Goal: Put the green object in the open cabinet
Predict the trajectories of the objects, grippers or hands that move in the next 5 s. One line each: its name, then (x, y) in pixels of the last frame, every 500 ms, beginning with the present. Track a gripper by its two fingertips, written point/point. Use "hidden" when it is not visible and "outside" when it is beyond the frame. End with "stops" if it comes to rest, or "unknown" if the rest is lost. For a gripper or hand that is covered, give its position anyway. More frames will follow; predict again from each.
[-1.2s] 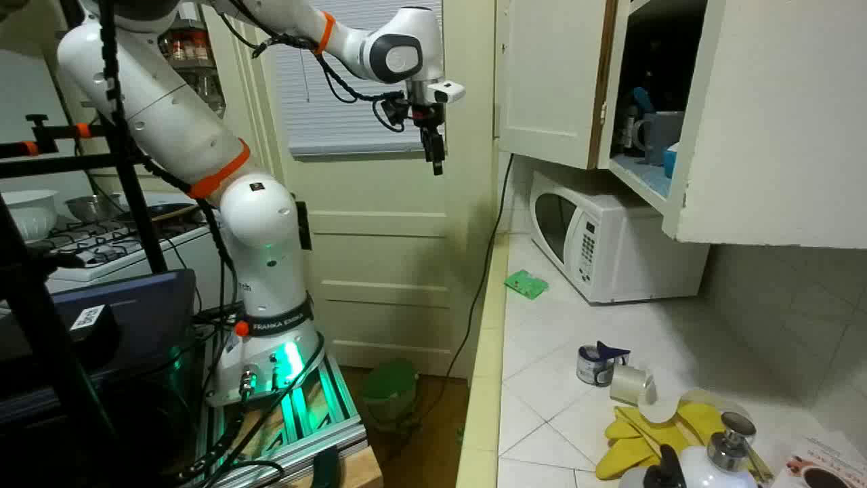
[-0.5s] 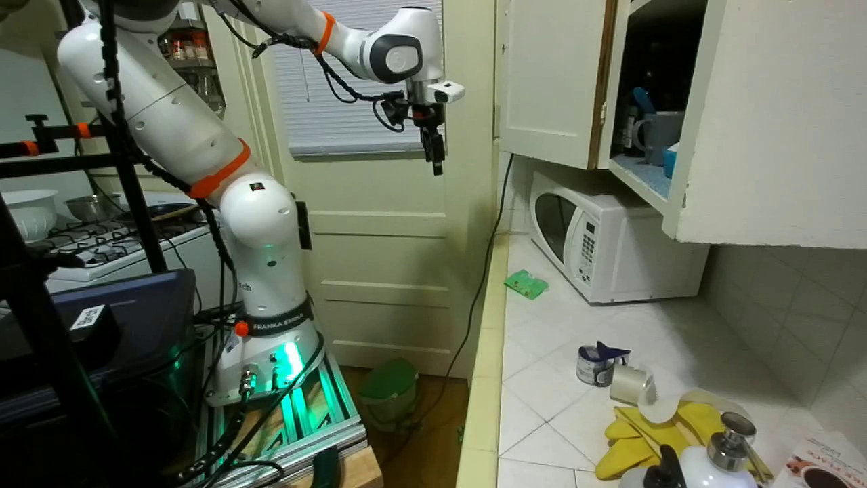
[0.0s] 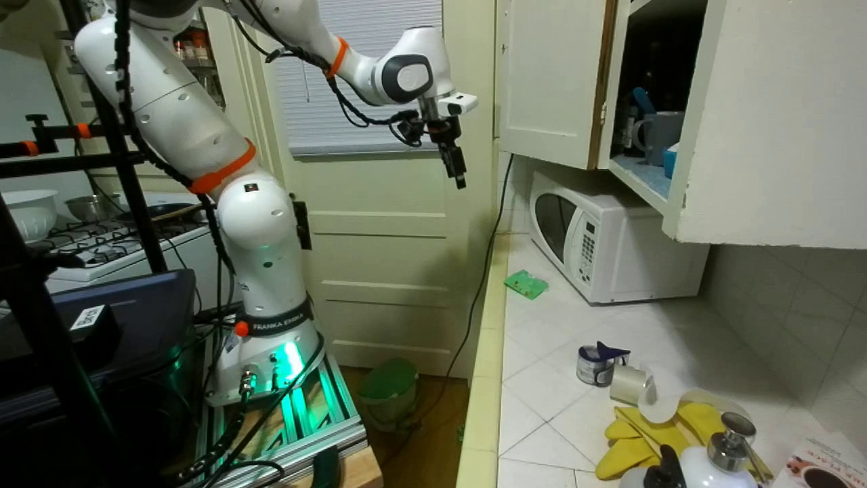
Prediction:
green packet: (526, 283) (526, 283) (526, 283) (526, 283) (526, 283) (526, 283) (526, 283) (527, 283) (520, 275) (500, 263) (502, 241)
gripper: (463, 188)/(454, 178) (497, 230)/(484, 223) (499, 232)/(484, 226) (503, 246)/(487, 247) (513, 257)/(497, 259) (521, 264)/(504, 267) (529, 273)/(512, 276) (530, 277)/(523, 278) (529, 268)/(528, 268) (500, 254)/(500, 254) (502, 238)/(502, 238)

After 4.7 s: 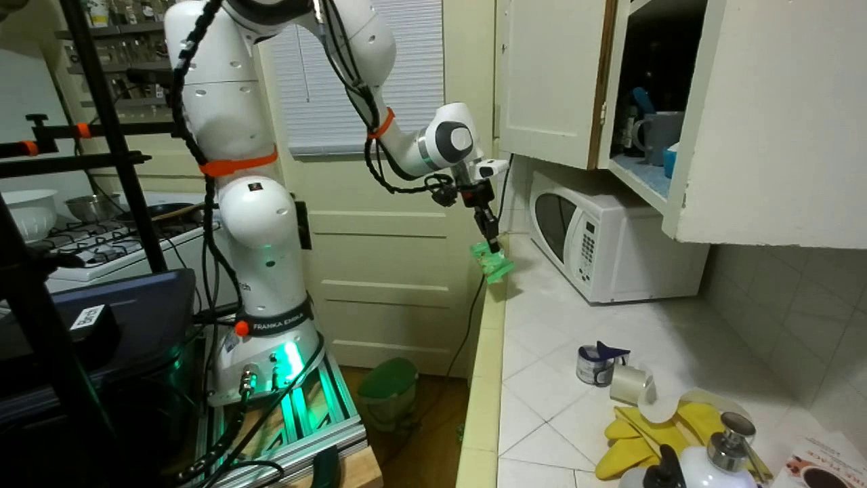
green packet: (490, 262) (512, 224) hidden hidden hidden hidden hidden hidden hidden hidden hidden
gripper: (496, 251)/(496, 251) (514, 214)/(514, 214) (541, 123)/(541, 122) (551, 93)/(551, 93) outside outside outside outside outside outside outside

